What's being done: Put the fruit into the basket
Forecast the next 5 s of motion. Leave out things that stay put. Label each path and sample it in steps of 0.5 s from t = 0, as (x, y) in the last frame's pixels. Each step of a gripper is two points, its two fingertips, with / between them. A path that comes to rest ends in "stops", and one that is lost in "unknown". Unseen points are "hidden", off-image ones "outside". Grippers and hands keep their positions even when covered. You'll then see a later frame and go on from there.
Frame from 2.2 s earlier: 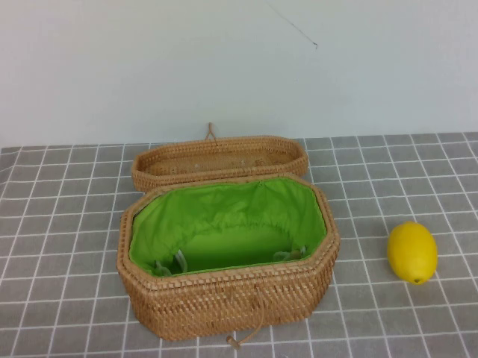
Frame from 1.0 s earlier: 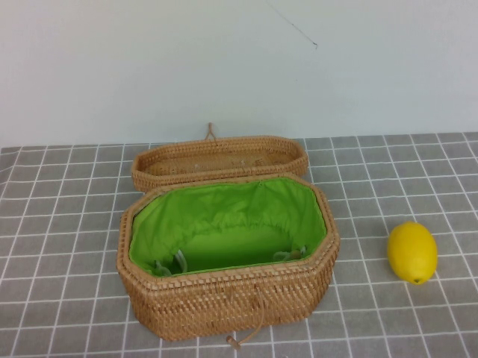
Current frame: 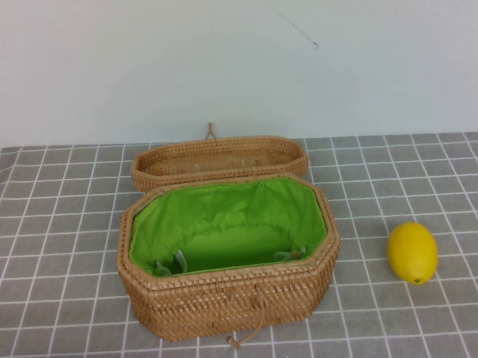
yellow lemon: (412, 252) (412, 252) (412, 252) (412, 252) (412, 252) (412, 252) (412, 252) (413, 252) (396, 207) (331, 149) (268, 182)
robot's right gripper: outside outside outside outside outside (452, 212)/(460, 211) (403, 249)/(458, 249) (387, 259)/(438, 258) (390, 222)/(428, 218) (304, 124)/(342, 119) (237, 194)/(272, 182)

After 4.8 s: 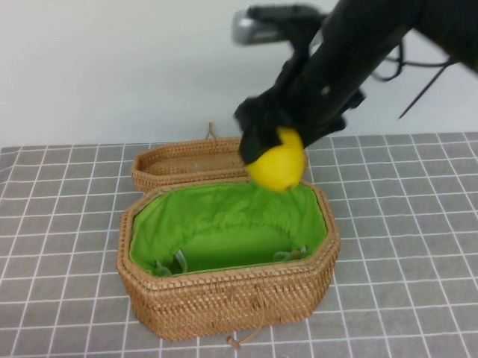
yellow lemon: (274, 157) (258, 219) (254, 222) (244, 239) (249, 246) (243, 253) (248, 251) (251, 249) stops
robot's right gripper: (250, 161)/(287, 150) (235, 225)/(269, 213) (228, 228)/(267, 214) (221, 230)/(265, 216) (259, 180)/(260, 179) (362, 135)/(362, 135) (463, 184)/(463, 184) (461, 187)/(461, 187) outside outside outside

